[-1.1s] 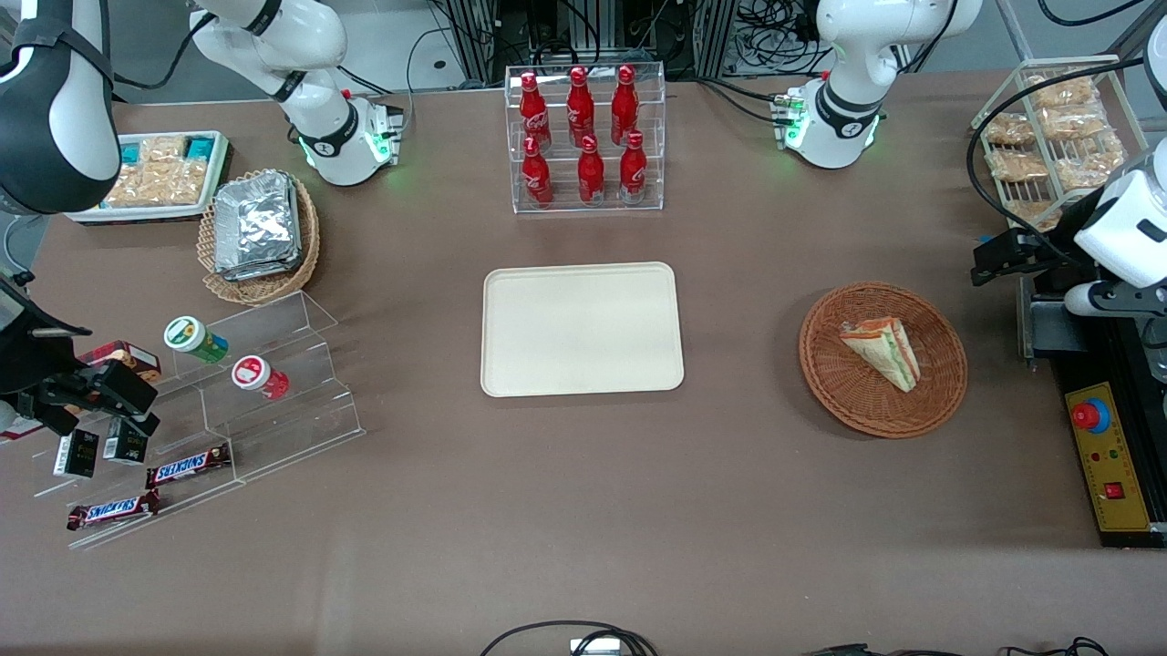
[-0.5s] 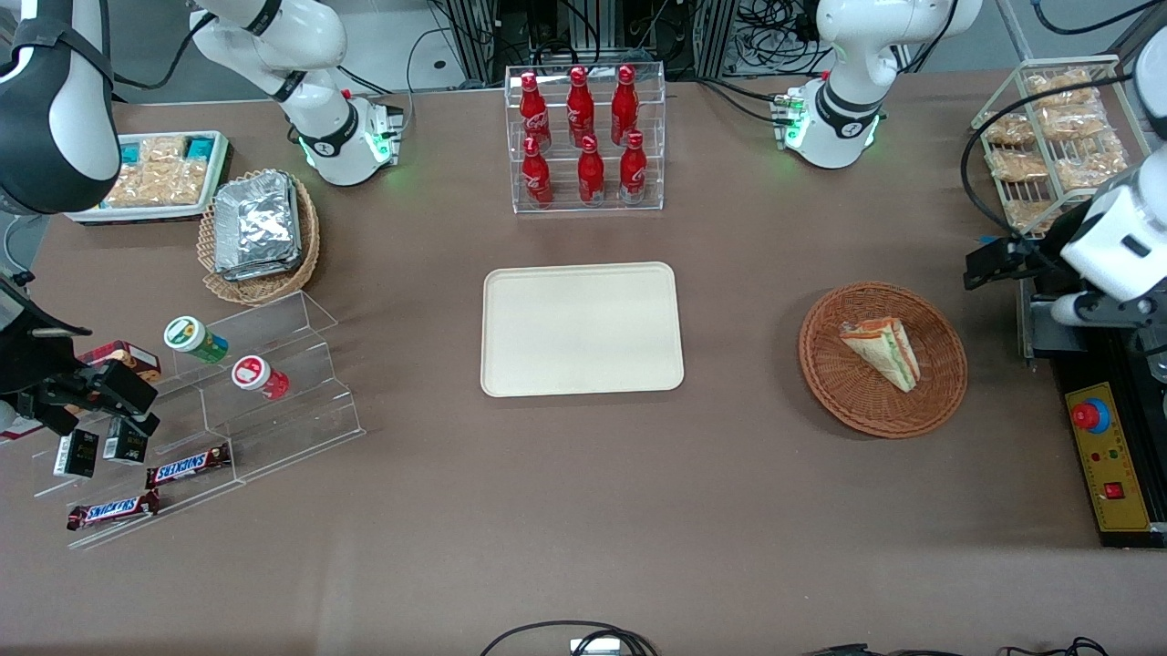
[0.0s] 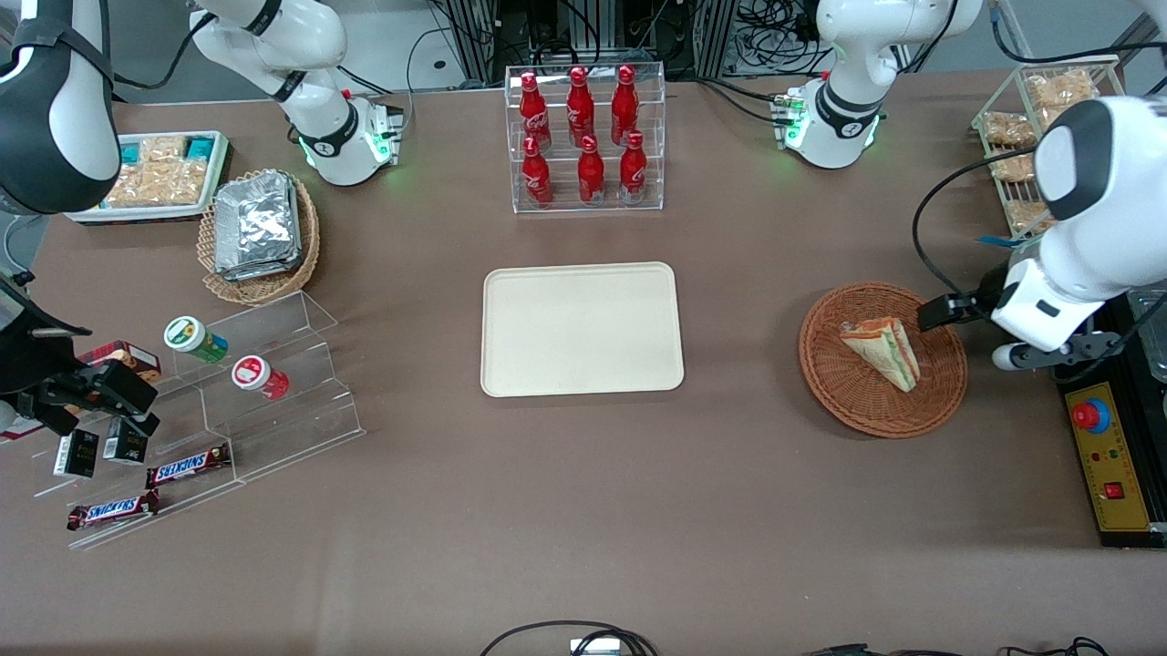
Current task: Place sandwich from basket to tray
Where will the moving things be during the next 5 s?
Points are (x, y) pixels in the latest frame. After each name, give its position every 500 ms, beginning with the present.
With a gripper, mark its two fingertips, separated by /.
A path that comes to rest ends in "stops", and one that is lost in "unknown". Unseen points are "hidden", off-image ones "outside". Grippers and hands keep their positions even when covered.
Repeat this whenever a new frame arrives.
wrapped triangular sandwich: (884, 350) (884, 350) (884, 350) (884, 350) (884, 350) (886, 350) (906, 355) (846, 348) (787, 342) (713, 328) (649, 320)
gripper: (923, 325)/(983, 316) (895, 338)/(944, 319) (882, 344)/(925, 322) (868, 347)/(907, 325) (865, 353)/(901, 331) (873, 349)/(887, 340) (903, 349)/(912, 343) (890, 351)/(902, 347) (800, 321)/(814, 322) (713, 288)/(725, 290) (637, 285)/(648, 288)

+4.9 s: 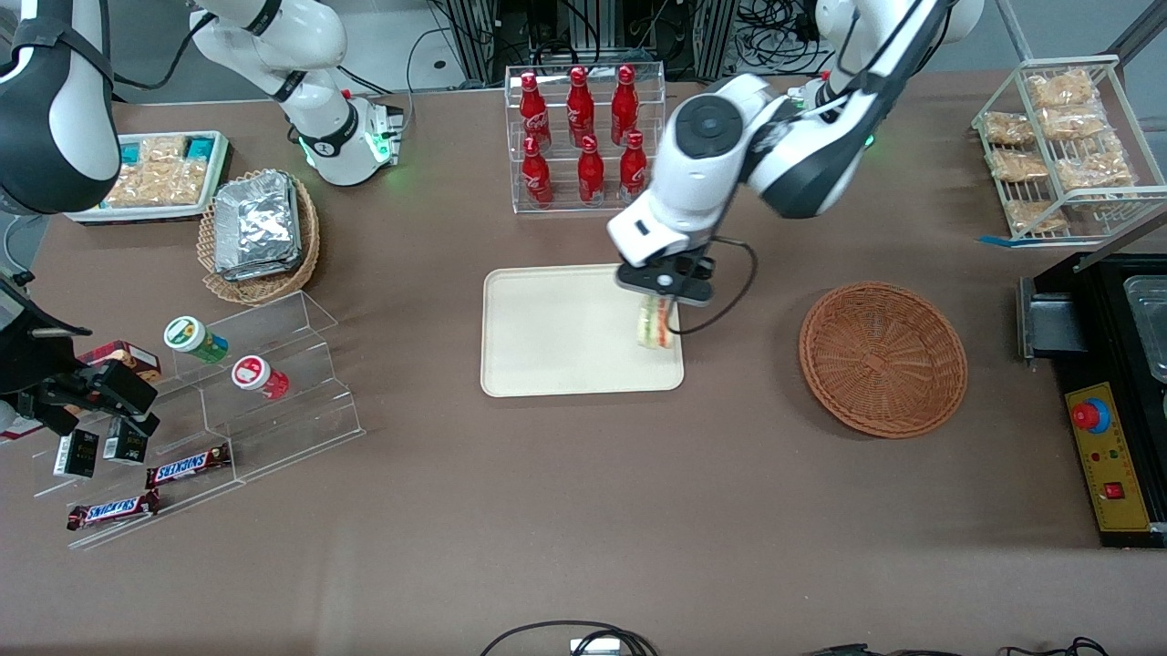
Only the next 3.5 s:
wrapped triangular sandwich: (656, 319) (631, 324) (631, 323) (630, 320) hidden hidden hidden (629, 319)
gripper: (652, 285)/(663, 288) (626, 298)/(635, 300) (626, 305)/(634, 306) (615, 304)/(645, 309) (613, 320)/(661, 322) (659, 358)/(714, 346) (761, 386)/(818, 361) (831, 369)/(894, 350)

